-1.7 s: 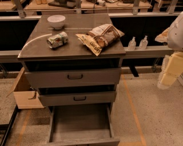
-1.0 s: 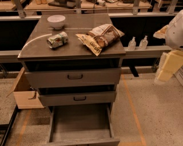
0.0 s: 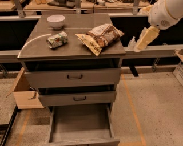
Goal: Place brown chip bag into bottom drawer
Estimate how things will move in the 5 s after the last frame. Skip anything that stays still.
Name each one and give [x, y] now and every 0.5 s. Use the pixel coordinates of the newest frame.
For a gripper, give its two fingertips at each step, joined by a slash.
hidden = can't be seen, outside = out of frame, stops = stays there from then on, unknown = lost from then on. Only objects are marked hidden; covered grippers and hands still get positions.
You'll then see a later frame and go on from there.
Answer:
robot gripper: [136, 50]/[140, 11] [119, 44]/[129, 10] [113, 42]/[125, 9] [109, 42]/[123, 10] [99, 45]/[117, 16] [94, 47]/[112, 21] [89, 49]/[107, 26] [86, 49]/[104, 30] [88, 48]/[104, 32] [90, 47]/[104, 33] [91, 45]/[100, 36]

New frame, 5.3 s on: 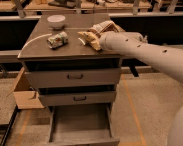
brown chip bag: [102, 34] [103, 32] [104, 30] [103, 29] [96, 31] [89, 33] [80, 42] [79, 56] [82, 68] [83, 81] [84, 94]
robot gripper: [92, 43]/[96, 38] [98, 38]/[102, 33] [104, 33]/[108, 27] [106, 30]/[109, 24] [100, 31]/[103, 25] [94, 33]/[97, 26] [85, 41]/[90, 34] [84, 58]/[87, 51] [87, 76]/[88, 69] [87, 87]/[88, 81] [87, 99]/[87, 93]

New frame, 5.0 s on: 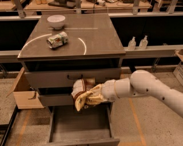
brown chip bag: [84, 94] [86, 113] [87, 120] [86, 124] [86, 123] [85, 121] [84, 121] [83, 122] [81, 123] [80, 127] [81, 130]
robot gripper: [87, 99]/[87, 93] [87, 109]/[87, 105] [87, 118]/[86, 113] [86, 122]/[85, 117] [85, 121]/[85, 117] [85, 120]/[84, 116] [84, 120]/[84, 116] [83, 121]/[82, 117] [81, 122]/[81, 119] [79, 128]/[82, 119] [80, 134]/[87, 114]

